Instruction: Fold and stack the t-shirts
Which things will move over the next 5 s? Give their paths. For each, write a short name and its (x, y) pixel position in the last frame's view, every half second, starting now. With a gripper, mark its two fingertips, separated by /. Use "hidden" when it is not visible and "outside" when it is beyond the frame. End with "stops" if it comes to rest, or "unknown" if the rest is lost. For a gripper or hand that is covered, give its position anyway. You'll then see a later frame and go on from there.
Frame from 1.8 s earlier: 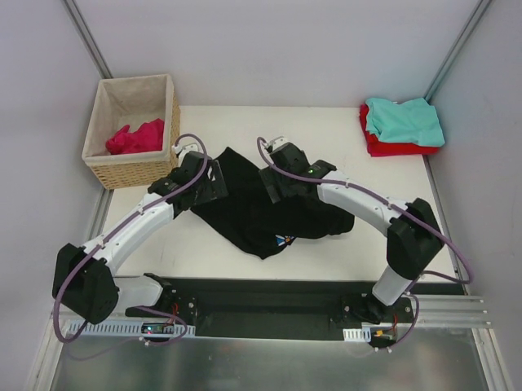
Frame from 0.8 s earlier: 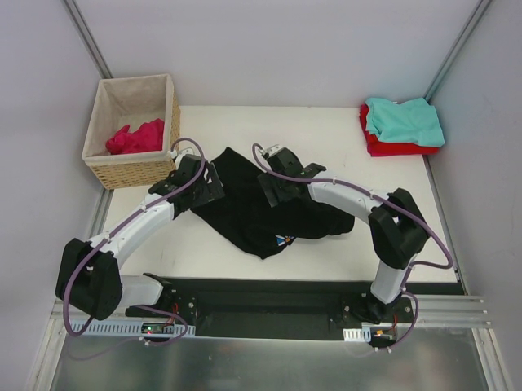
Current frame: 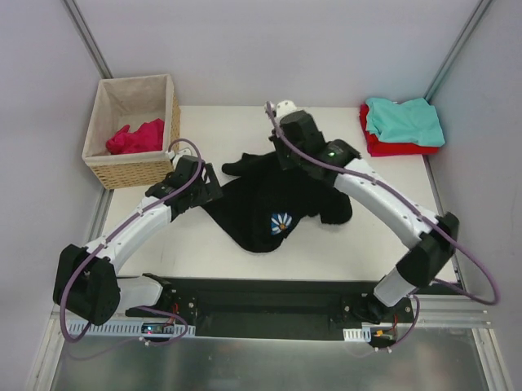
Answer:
black t-shirt with daisy print: (276, 200) (301, 186) (311, 184) (276, 187) (253, 212) (253, 217) (253, 217) (253, 217) (253, 217) (253, 216) (238, 209)
robot's left gripper: (191, 200)/(218, 191) (192, 200)/(218, 190) (193, 200)/(219, 191) (183, 194)/(210, 183) (186, 196)/(213, 186) (207, 186)/(230, 179) (228, 185)/(239, 182) (224, 191)/(234, 187) (225, 195)/(234, 192) (234, 193)/(234, 193) (225, 162)/(225, 162)
robot's right gripper: (282, 151)/(282, 151) (315, 115)/(315, 115) (315, 125)/(315, 125) (271, 119)/(271, 119) (317, 233)/(341, 221) (296, 199)/(324, 187) (302, 212)/(329, 199) (301, 211)/(328, 199) (300, 215)/(327, 202) stops

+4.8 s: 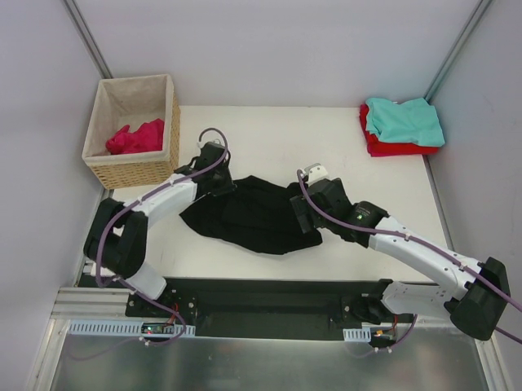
black t-shirt with daisy print: (253, 215) (213, 200) (189, 201) (189, 216) (201, 214) (226, 208) (251, 203) (257, 213) (256, 222) stops
robot's left gripper: (234, 188)/(234, 188) (171, 117)/(171, 117) (126, 144)/(127, 144) (135, 154)/(136, 153) (135, 154)/(135, 154) (136, 155)/(136, 154) (139, 159)/(140, 159) (155, 168)/(155, 168) (168, 169)/(169, 169) (171, 167)/(171, 167) (172, 165)/(172, 165)
robot's right gripper: (304, 217)/(331, 204) (297, 218)/(323, 206) (286, 215)/(311, 203) (244, 207)/(266, 194) (231, 208)/(237, 205) (252, 187)/(252, 187) (319, 147)/(319, 147) (303, 203)/(328, 192) (246, 187)/(270, 174) (235, 212)/(251, 201) (239, 201)/(255, 192)

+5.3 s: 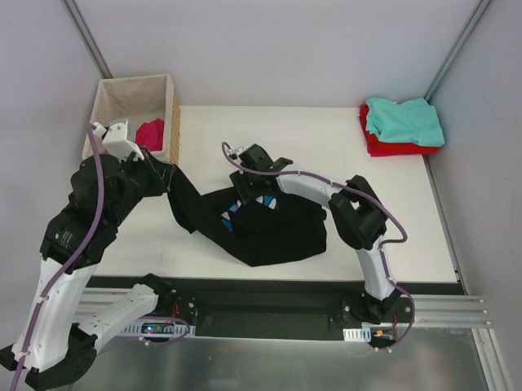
black t-shirt with daisy print: (255, 223) (255, 223) (255, 223) (255, 223) (255, 223) (255, 221) (255, 207) (257, 210) (271, 276) (299, 262) (284, 235)
robot's left gripper: (173, 164)/(174, 164) (173, 164)/(173, 164) (174, 164)/(175, 164) (173, 165)/(174, 165) (173, 165)/(173, 165) (174, 166)/(174, 166) (168, 156)/(168, 156) (89, 179)/(90, 179) (50, 228)/(51, 229) (113, 171)/(114, 172) (194, 144)/(194, 144)
robot's right gripper: (241, 201)/(252, 194) (244, 200)/(251, 196) (252, 198)/(252, 198) (245, 201)/(256, 194) (244, 203)/(253, 197) (249, 201)/(249, 201) (300, 135)/(300, 135) (430, 142)/(430, 142) outside (411, 93)/(411, 93) (328, 126)/(328, 126)

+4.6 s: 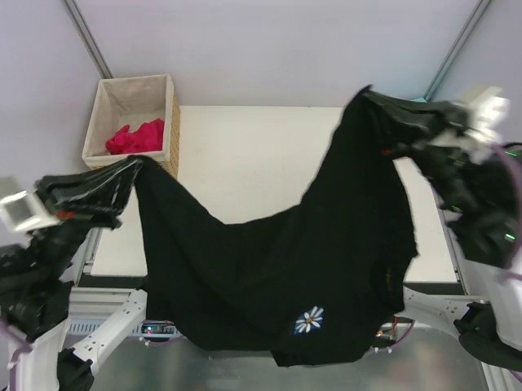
black t-shirt with daisy print: (290, 253) (283, 232) (276, 211) (271, 201) (269, 199) (269, 199) (269, 199) (272, 197) (279, 191) (282, 187) (282, 187)
robot's left gripper: (139, 153)/(139, 153) (196, 144)/(197, 144) (195, 126)/(195, 126) (189, 117)/(189, 117) (177, 116)/(200, 104) (194, 146)/(220, 135) (183, 172)/(210, 162) (180, 172)/(208, 162) (179, 171)/(207, 162) (180, 172)/(208, 162) (190, 170)/(217, 161)
robot's right gripper: (362, 90)/(362, 90) (335, 128)/(335, 128) (338, 103)/(338, 103) (325, 88)/(325, 88) (310, 97)/(330, 102) (302, 148)/(326, 150) (299, 182)/(322, 185) (306, 172)/(329, 177) (315, 154)/(337, 160) (312, 160)/(336, 163) (301, 170)/(328, 168)

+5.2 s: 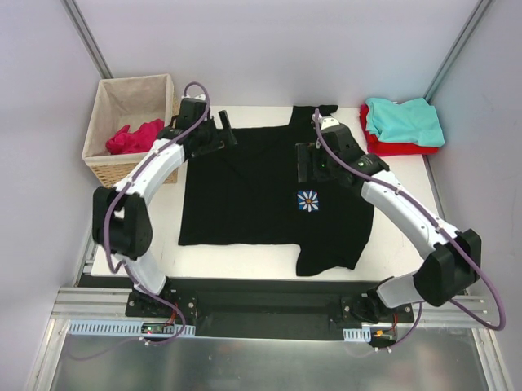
robot's left gripper: (211, 149)/(236, 141) (199, 160)/(220, 150) (182, 160)/(201, 148) (184, 160)/(203, 148) (224, 165)/(241, 153) (218, 192)/(240, 185) (203, 220)/(227, 212) (197, 222)/(221, 213) (199, 212)/(224, 202) (193, 184)/(216, 171) (198, 183)/(222, 170)
robot's right gripper: (298, 173)/(326, 169) (306, 174)/(334, 169) (304, 176)/(332, 171) (301, 178)/(329, 172) (307, 176)/(336, 171) (313, 205)/(341, 200) (317, 233)/(344, 230) (312, 240)/(338, 237) (306, 221)/(331, 220) (302, 211)/(327, 211) (302, 202)/(328, 201)

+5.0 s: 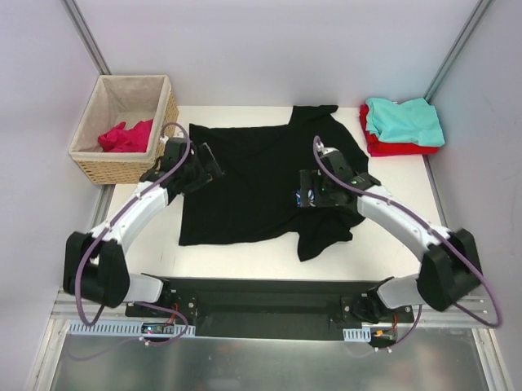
robot's left gripper: (200, 184)/(223, 171) (205, 210)/(229, 200) (213, 191)/(236, 180) (205, 186)/(227, 174) (201, 173)/(224, 160) (200, 203)/(224, 192) stops
robot's right gripper: (302, 201)/(329, 200) (310, 198)/(338, 196) (318, 198)/(346, 196) (308, 209)/(334, 208) (302, 203)/(328, 202) (318, 253)/(345, 252) (317, 264)/(344, 263) (315, 254)/(339, 254) (319, 247)/(323, 247) (320, 250)/(320, 250) (316, 249)/(340, 246)

